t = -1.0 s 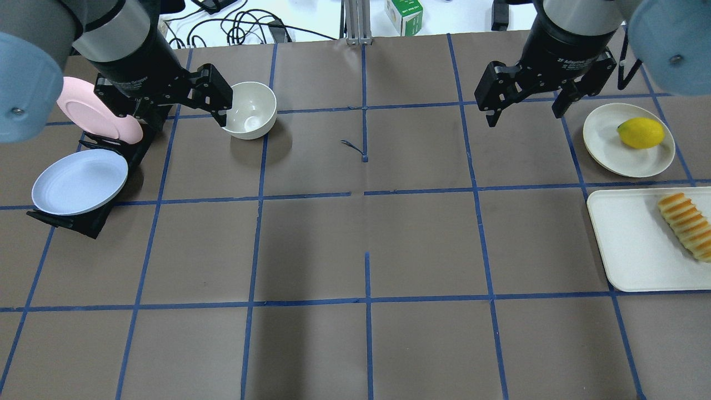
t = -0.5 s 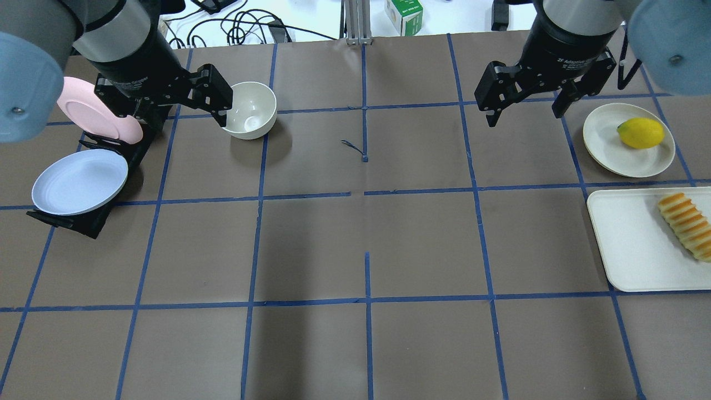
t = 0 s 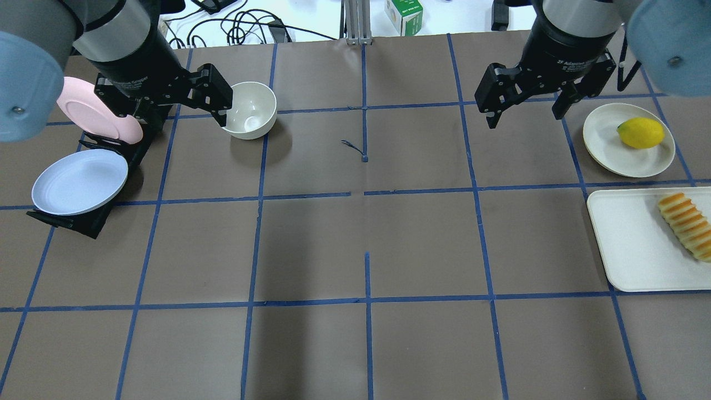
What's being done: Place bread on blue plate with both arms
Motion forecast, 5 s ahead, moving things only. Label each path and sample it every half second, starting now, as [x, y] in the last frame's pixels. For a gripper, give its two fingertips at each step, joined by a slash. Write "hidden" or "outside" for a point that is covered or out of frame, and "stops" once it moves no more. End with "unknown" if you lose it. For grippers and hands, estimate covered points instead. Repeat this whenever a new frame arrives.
blue plate: [80, 182] [80, 182] [80, 182] [80, 182] [80, 182] [80, 182] [80, 182] [88, 179] [154, 167] [271, 160] [337, 165]
robot's left gripper: [164, 126]/[223, 122] [119, 136]/[178, 126] [15, 163]/[70, 140] outside/[39, 166] [14, 204]/[49, 186] [31, 203]/[45, 196] [35, 197]/[35, 197] [30, 194]/[30, 194] [96, 180]/[96, 180] [228, 178]/[228, 178] [312, 192]/[312, 192]
robot's right gripper: [493, 124]/[554, 116] [511, 123]/[573, 116] [518, 123]/[579, 118] [553, 139]/[612, 136] [617, 186]/[665, 179] [668, 222]/[707, 208] [694, 235]/outside [689, 242]/outside [684, 244]/[710, 223] [689, 240]/[703, 232] [700, 225]/[706, 223]

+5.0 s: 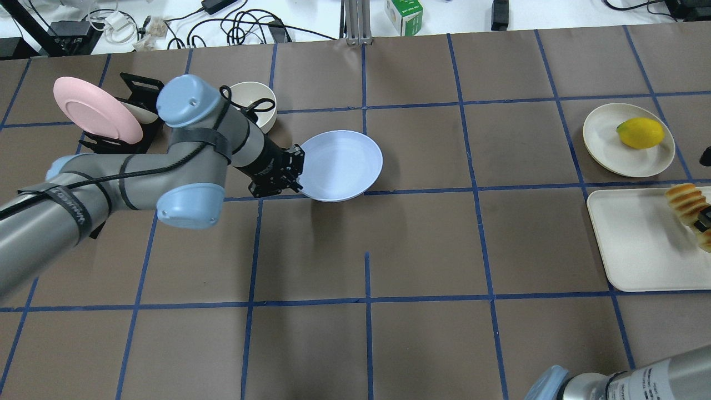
blue plate: [340, 166] [359, 186] [366, 193] stops
ridged golden bread: [697, 218] [674, 194] [632, 176] [555, 174] [457, 183] [394, 189] [380, 192] stops
robot's left gripper: [314, 193]/[314, 193] [320, 206]/[332, 197] [268, 174]/[312, 157] [206, 140]/[264, 135] [173, 130]/[232, 131] [163, 128]/[221, 129] stops
robot's right gripper: [700, 224]/[706, 222] [685, 203]/[690, 201] [613, 182]/[618, 180] [498, 179]/[503, 179] [408, 196]/[413, 196] [373, 200]/[377, 200] [358, 195]/[385, 198] [371, 148]/[414, 146] [437, 115]/[490, 104] [474, 118]/[532, 107] [485, 121]/[541, 113]

